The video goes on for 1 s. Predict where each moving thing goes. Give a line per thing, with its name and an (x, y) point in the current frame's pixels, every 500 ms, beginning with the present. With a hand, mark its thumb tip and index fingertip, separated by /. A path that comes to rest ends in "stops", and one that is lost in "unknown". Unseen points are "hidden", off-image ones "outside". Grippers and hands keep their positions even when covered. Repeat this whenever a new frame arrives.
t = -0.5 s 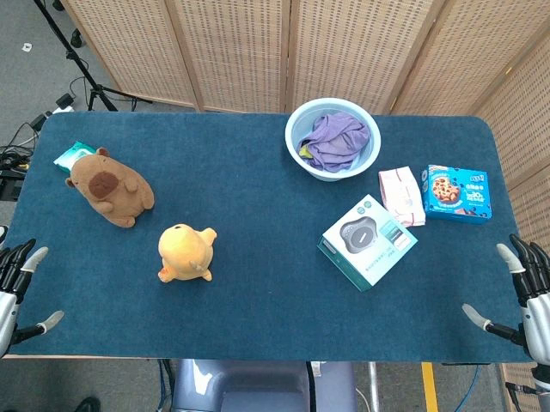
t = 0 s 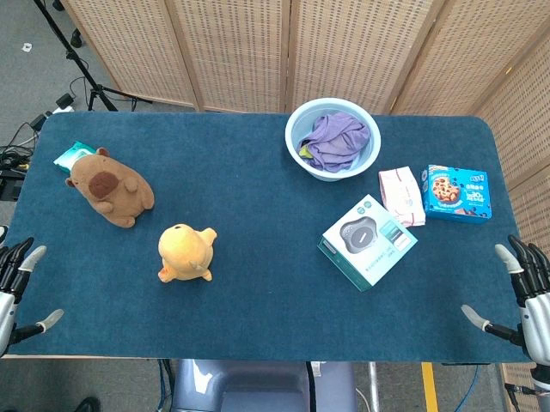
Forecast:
left robot hand: (62, 311)/(45, 247) (54, 274)/(34, 221) (64, 235)/(46, 188)

